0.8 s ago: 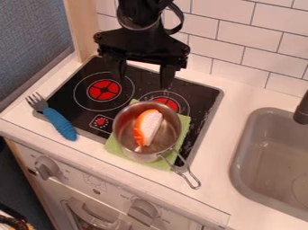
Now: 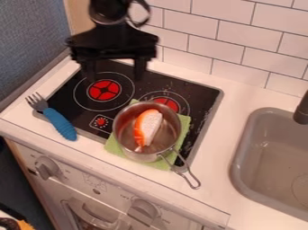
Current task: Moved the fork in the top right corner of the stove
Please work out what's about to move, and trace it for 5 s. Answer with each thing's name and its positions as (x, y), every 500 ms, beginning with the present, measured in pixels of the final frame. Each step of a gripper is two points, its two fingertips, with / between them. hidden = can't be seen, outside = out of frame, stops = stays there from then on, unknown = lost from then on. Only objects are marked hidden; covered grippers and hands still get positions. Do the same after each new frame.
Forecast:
fork with blue handle: (54, 119) (54, 119) (54, 119) (54, 119) (56, 118) (68, 112) (77, 107) (87, 102) (112, 81) (142, 56) (170, 71)
black robot gripper: (90, 82)/(138, 81) (60, 85)/(101, 74) (49, 98)/(85, 86) (44, 119)/(78, 109) (46, 129)/(80, 121) (60, 118)/(78, 112) (69, 114)/(86, 105) (78, 109)/(93, 98) (108, 89)/(119, 79) (142, 66)/(150, 57) (170, 80)/(179, 72)

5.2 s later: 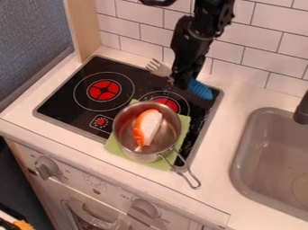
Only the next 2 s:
fork with blue handle: (181, 81) (184, 89) (186, 90) stops
black robot gripper: (181, 89)/(190, 81) (182, 98)/(194, 89) (181, 100)/(200, 86) (179, 96)/(202, 79) (178, 93)/(204, 75)

